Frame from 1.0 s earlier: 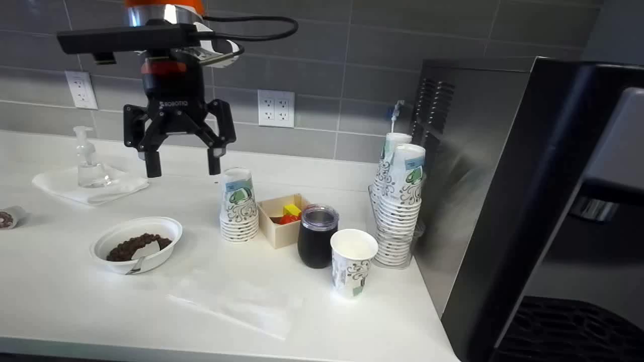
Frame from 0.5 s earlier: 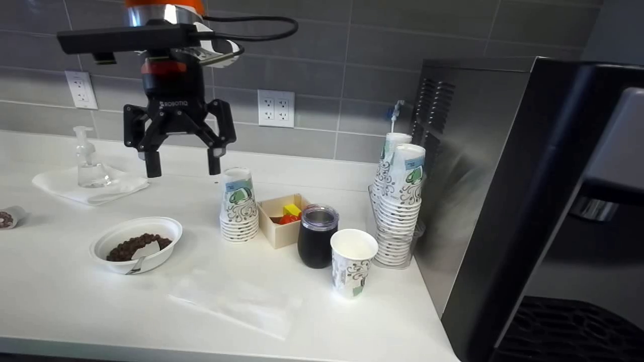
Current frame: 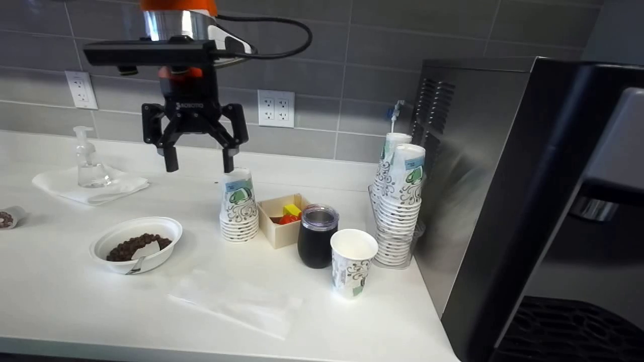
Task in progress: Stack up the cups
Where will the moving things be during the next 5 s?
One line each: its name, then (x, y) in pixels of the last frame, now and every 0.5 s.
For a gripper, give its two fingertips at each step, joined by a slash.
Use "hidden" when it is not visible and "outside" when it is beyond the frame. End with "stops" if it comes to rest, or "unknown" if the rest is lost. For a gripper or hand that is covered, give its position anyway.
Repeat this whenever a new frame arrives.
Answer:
two nested patterned paper cups: (238, 197) (238, 197) (238, 197) (238, 197) (238, 197) (238, 196) (237, 196) (236, 195) (229, 186) (216, 170) (201, 150)
short stack of patterned paper cups: (238, 210) (238, 210) (238, 210) (238, 210) (238, 210) (237, 209) (235, 208) (234, 207) (228, 215) (222, 219) (218, 219)
gripper: (229, 172)/(176, 172) (244, 174)/(198, 168) (247, 181)/(205, 173) (264, 172)/(226, 164) (274, 176)/(239, 168) (271, 182)/(245, 176) (260, 180)/(255, 178) (254, 179)/(251, 178) (247, 171)/(245, 171) (236, 151)/(232, 151) (222, 126)/(218, 126)

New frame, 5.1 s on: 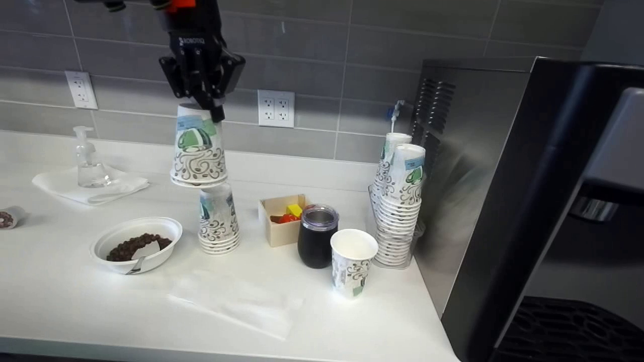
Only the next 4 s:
two nested patterned paper cups: (199, 147) (232, 123) (319, 119) (378, 110) (402, 117) (408, 127) (410, 128) (410, 142) (406, 170)
gripper: (221, 121)/(217, 121) (250, 98)/(247, 97) (336, 96)/(333, 95) (398, 83)/(395, 83) (424, 97)/(420, 97) (428, 109)/(425, 109) (429, 107)/(426, 106) (430, 114)/(420, 113) (444, 107)/(410, 106)

